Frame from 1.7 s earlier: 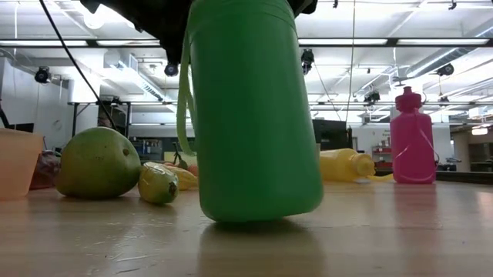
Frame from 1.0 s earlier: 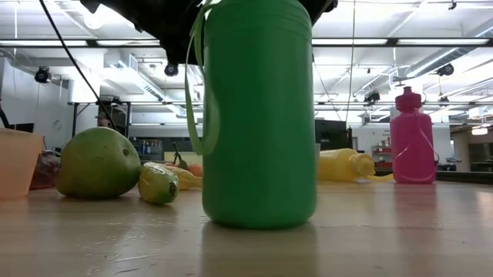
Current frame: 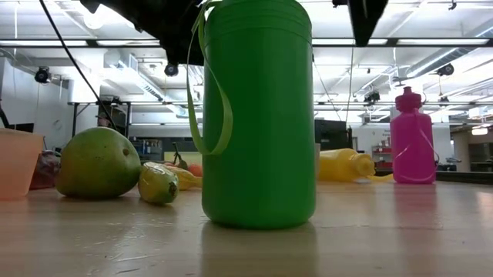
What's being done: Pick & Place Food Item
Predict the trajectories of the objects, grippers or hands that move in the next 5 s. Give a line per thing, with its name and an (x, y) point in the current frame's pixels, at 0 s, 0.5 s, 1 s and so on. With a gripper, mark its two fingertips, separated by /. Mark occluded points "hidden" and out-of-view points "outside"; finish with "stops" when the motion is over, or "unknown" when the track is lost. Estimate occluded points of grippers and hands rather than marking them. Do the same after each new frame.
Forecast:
robot's left gripper: (225, 66)/(231, 57) (224, 68)/(229, 59) (224, 69)/(229, 60) (224, 69)/(229, 60) (224, 69)/(229, 60) (224, 69)/(229, 60) (224, 69)/(229, 60) (219, 73)/(225, 62) (217, 36)/(214, 9) outside outside
robot's right gripper: (378, 18)/(366, 45) (404, 55)/(398, 65) (446, 82)/(450, 87) (450, 79)/(466, 87) (432, 60)/(449, 73) (432, 62)/(446, 74) (432, 62)/(446, 74) (431, 62)/(446, 74) (430, 61)/(445, 74) (427, 60)/(442, 74) (424, 59)/(439, 73)

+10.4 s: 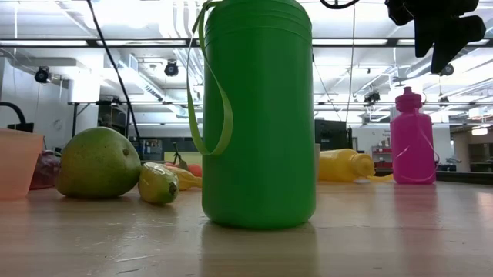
green water bottle: (259, 101) (259, 101) (259, 101) (259, 101) (259, 101) (259, 101) (252, 95) (217, 67) (182, 38) (140, 15) (67, 11)
robot's left gripper: outside outside outside outside (295, 0)/outside (299, 8)/outside (294, 6)/outside outside outside outside outside

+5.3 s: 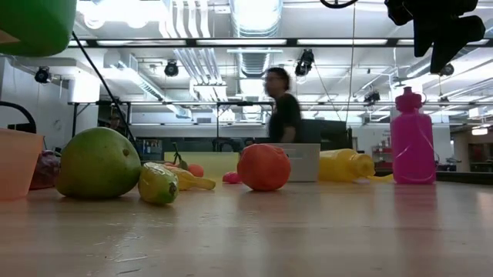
green water bottle: (23, 9) (36, 5) (51, 7) (67, 9) (83, 12) (80, 10) (76, 8) (39, 6) (9, 6) hidden (2, 42)

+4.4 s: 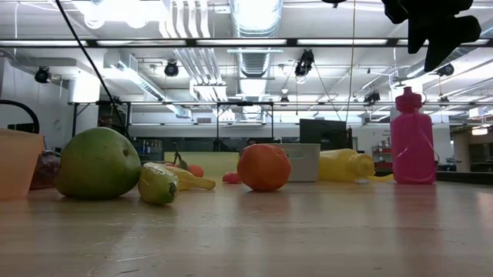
green water bottle: hidden hidden (2, 54) (5, 81) (6, 99) (7, 108) (6, 121) (2, 142) (2, 127) stops
robot's left gripper: outside outside (11, 4)/outside (19, 24)/(26, 8) (22, 39)/(32, 27) (19, 59)/(33, 49) (16, 61)/(29, 52) (9, 52)/(24, 36) (9, 18)/outside (82, 7)/outside (194, 26)/(202, 1)

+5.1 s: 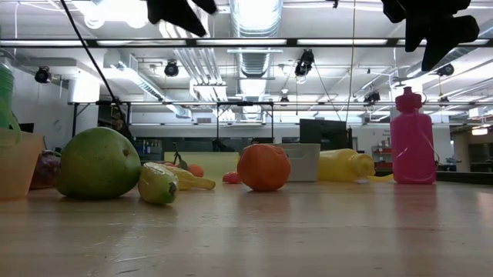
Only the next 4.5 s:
robot's left gripper: (208, 38)/(217, 16) (240, 62)/(251, 40) (235, 67)/(246, 48) (240, 62)/(251, 42) (260, 23)/(272, 5) (254, 35)/(266, 21) (254, 37)/(265, 22) stops
robot's right gripper: (409, 52)/(425, 70) (408, 51)/(424, 70) (408, 51)/(424, 69) (408, 50)/(423, 69) (368, 31)/(382, 56) outside/(345, 29) (354, 27)/(367, 45) (387, 40)/(410, 45) (395, 77)/(421, 74) (393, 90)/(419, 86)

